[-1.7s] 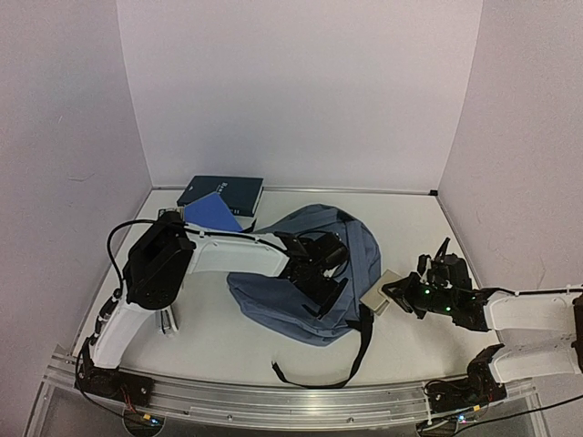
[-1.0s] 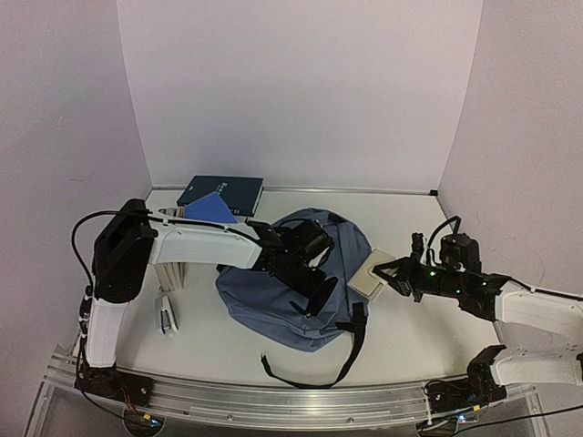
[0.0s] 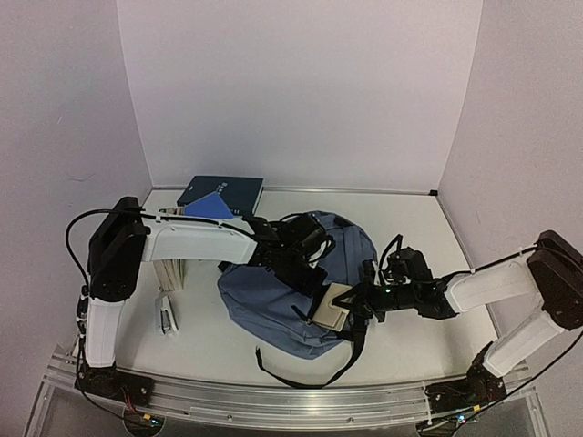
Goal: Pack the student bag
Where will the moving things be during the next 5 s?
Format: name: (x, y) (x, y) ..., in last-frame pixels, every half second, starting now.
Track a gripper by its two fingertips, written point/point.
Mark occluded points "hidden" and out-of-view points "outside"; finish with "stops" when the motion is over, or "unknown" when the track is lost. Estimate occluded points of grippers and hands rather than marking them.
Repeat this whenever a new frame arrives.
small beige notebook: (332, 307) (329, 308) (325, 308) (317, 303) (317, 298) (316, 296) hidden hidden hidden hidden hidden
robot's left gripper: (317, 289)/(317, 289) (315, 287)/(315, 287) (317, 285)/(317, 285) (319, 284)/(319, 284) (316, 283)/(316, 283) (314, 282)/(314, 282) (313, 283)/(313, 283) (307, 281)/(318, 284) (259, 285)/(285, 283) (216, 319)/(243, 310) (227, 321)/(249, 311)
robot's right gripper: (336, 303)/(339, 305) (332, 304)/(334, 306) (330, 301)/(332, 304) (325, 291)/(326, 294) (324, 280)/(335, 294) (331, 292)/(342, 299) (317, 291)/(320, 293) (322, 292)/(332, 297) (324, 284)/(342, 285) (298, 316)/(310, 311) (294, 325)/(308, 319)

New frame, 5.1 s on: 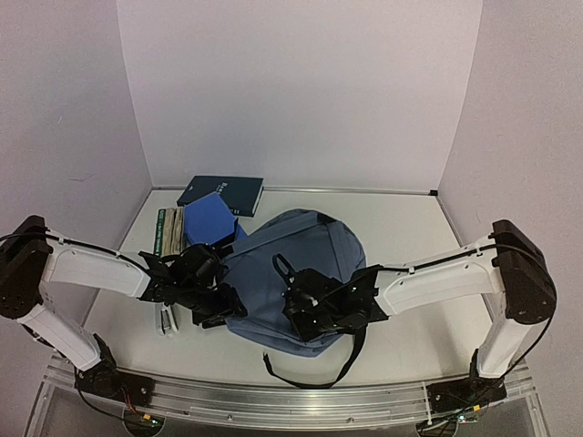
blue-gray backpack: (294, 281) (298, 279) (305, 269) (306, 272) (307, 272) (312, 262) stops
robot's left gripper: (229, 320)/(246, 313) (239, 311)/(239, 311) (235, 288)/(248, 287) (243, 306)/(265, 299) (244, 298)/(248, 297) (230, 266)/(254, 259) (253, 290)/(271, 284) (258, 296)/(272, 291) (266, 294)/(267, 294) (266, 293)/(266, 293) (262, 294)/(262, 294)
robot's right gripper: (294, 327)/(307, 320) (306, 319)/(308, 318) (305, 304)/(307, 304) (312, 301)/(325, 301) (324, 296)/(339, 298) (319, 292)/(333, 296) (313, 292)/(325, 296) (310, 292)/(319, 295) (310, 293)/(312, 294) (324, 284)/(325, 284) (346, 270)/(347, 271)

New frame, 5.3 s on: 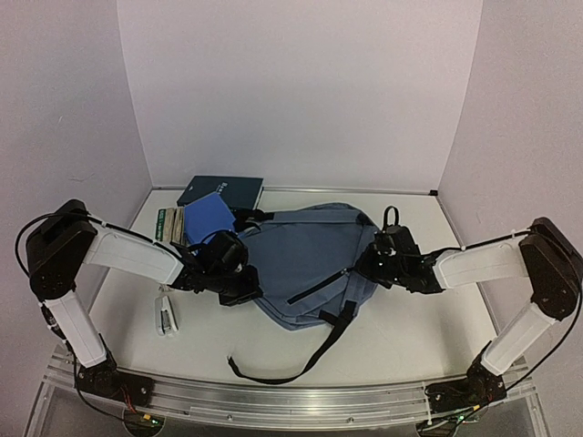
blue-gray backpack: (310, 261) (310, 261) (310, 261) (310, 261) (328, 238) (374, 196) (376, 216) (338, 266) stops
robot's left gripper: (260, 294)/(260, 294) (242, 283)/(267, 276) (184, 211)/(210, 199) (166, 218)/(191, 210) (161, 215)/(187, 208) (161, 214)/(187, 207) (161, 215)/(187, 208) (170, 216)/(194, 208) (240, 238)/(260, 235) (304, 284)/(317, 285) (327, 283)/(336, 284)
robot's right gripper: (360, 263)/(361, 263) (367, 237)/(391, 250) (387, 248)/(402, 259) (378, 248)/(387, 254) (381, 233)/(382, 234) (412, 125)/(413, 125) (334, 187)/(335, 187) (303, 225)/(333, 221) (368, 252)/(395, 258) (402, 272)/(423, 281) (401, 287)/(409, 291)

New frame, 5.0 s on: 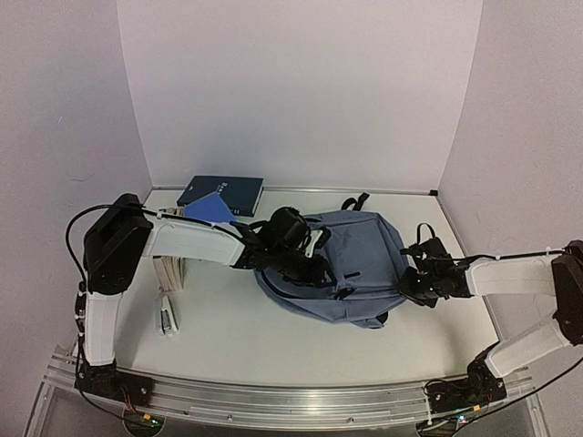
robot's left gripper: (326, 283)/(335, 284) (319, 291)/(328, 292) (324, 300)/(331, 300) (324, 306)/(330, 307) (323, 307)/(328, 308) (326, 303)/(333, 305) (350, 282)/(359, 282) (339, 298)/(348, 299) (348, 299)/(354, 299) (354, 299)/(354, 299) (337, 299)/(337, 299)
robot's right gripper: (401, 288)/(409, 292) (400, 254)/(417, 264) (377, 256)/(385, 263) (356, 280)/(364, 286) (352, 288)/(356, 290) (359, 276)/(360, 277) (367, 292)/(368, 292) (369, 294)/(370, 295) (370, 297)/(371, 298) (372, 300)/(373, 300) (379, 294)/(380, 294)

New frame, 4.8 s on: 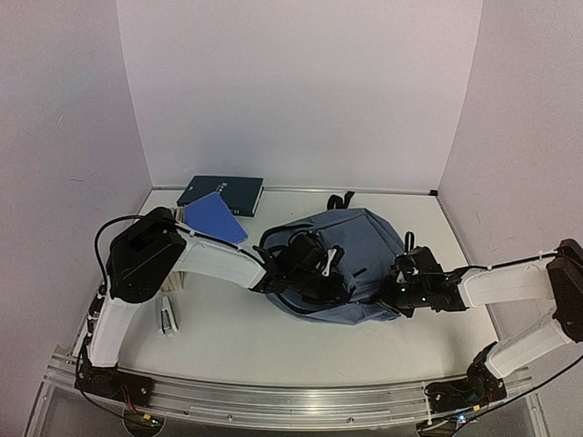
blue-gray backpack: (334, 268) (337, 265) (340, 263) (342, 261) (343, 259) (342, 260) (341, 264) (340, 273) (338, 281) (338, 288) (339, 290)
robot's left gripper: (347, 299)/(347, 299) (324, 300)/(324, 300) (315, 294)/(315, 294) (294, 274)/(294, 274) (296, 273)/(296, 273) (294, 268)/(294, 268) (291, 266)/(291, 266) (275, 253)/(275, 253) (258, 250)/(258, 250) (268, 261)/(268, 261) (268, 263)/(268, 263)
robot's right gripper: (374, 298)/(375, 299) (381, 296)/(382, 297) (384, 295)/(385, 295) (384, 284)/(387, 285) (350, 255)/(371, 255) (307, 291)/(326, 279) (300, 278)/(301, 277) (311, 294)/(313, 293) (313, 316)/(315, 315) (292, 307)/(318, 299) (279, 294)/(298, 288)

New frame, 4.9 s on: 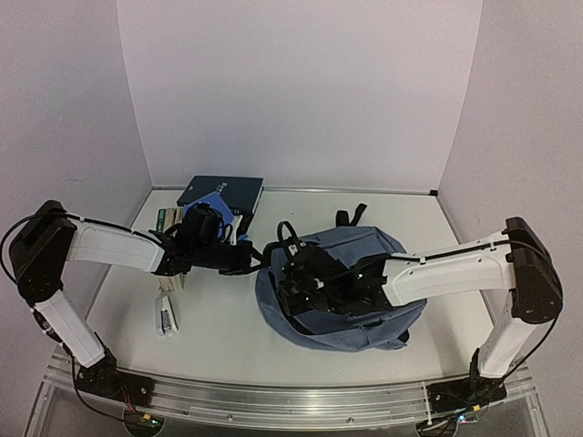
blue-gray backpack: (339, 290) (339, 290) (337, 290) (336, 290) (336, 290) (336, 290) (335, 290) (333, 290) (335, 290) (340, 293) (338, 303)
robot's left gripper: (268, 263)/(268, 263) (268, 263)/(268, 263) (265, 265)/(265, 265) (261, 261)/(261, 261) (264, 263)/(264, 263) (263, 265)/(263, 265) (263, 266)/(263, 266) (263, 266)/(263, 266) (259, 262)/(259, 262) (265, 241)/(265, 241) (272, 231)/(272, 231)
robot's right gripper: (279, 293)/(298, 287) (272, 307)/(295, 299) (278, 304)/(286, 302) (306, 286)/(311, 285) (284, 310)/(306, 301) (282, 326)/(303, 313) (284, 334)/(305, 320) (281, 320)/(294, 312) (308, 293)/(310, 293) (339, 284)/(341, 284) (337, 294)/(339, 294)

